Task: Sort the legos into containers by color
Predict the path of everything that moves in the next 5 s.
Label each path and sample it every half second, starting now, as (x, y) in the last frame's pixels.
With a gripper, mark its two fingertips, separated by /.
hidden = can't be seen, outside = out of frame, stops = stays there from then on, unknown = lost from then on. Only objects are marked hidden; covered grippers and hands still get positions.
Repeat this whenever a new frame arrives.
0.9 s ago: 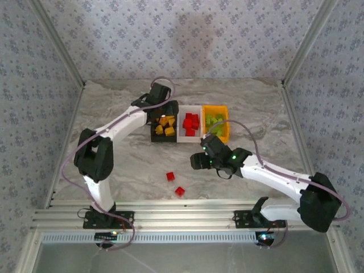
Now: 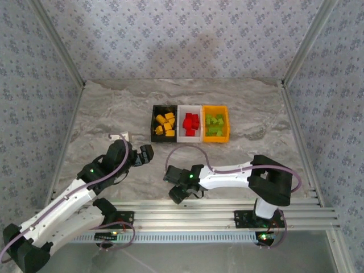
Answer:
red lego brick: hidden (170, 176) (170, 176) (170, 176) (170, 176) (170, 176) hidden hidden (194, 128) stops
robot's left gripper: (130, 153)/(149, 148) (129, 155)/(148, 150) (143, 161)/(162, 159) (141, 162)/(160, 159) (129, 158)/(149, 155) (125, 159)/(145, 155) (125, 159)/(145, 155) (127, 159)/(147, 155) (128, 155)/(148, 150) (106, 134)/(127, 127) (94, 131)/(114, 127)
robot's right gripper: (176, 196)/(186, 186) (182, 175)/(187, 172) (188, 121)/(195, 121) (184, 118)/(199, 117) (162, 165)/(176, 158) (165, 177)/(174, 172) (172, 172)/(178, 169) (188, 123)/(194, 121) (190, 108)/(207, 107) (214, 126)/(236, 128) (228, 126)/(250, 130)

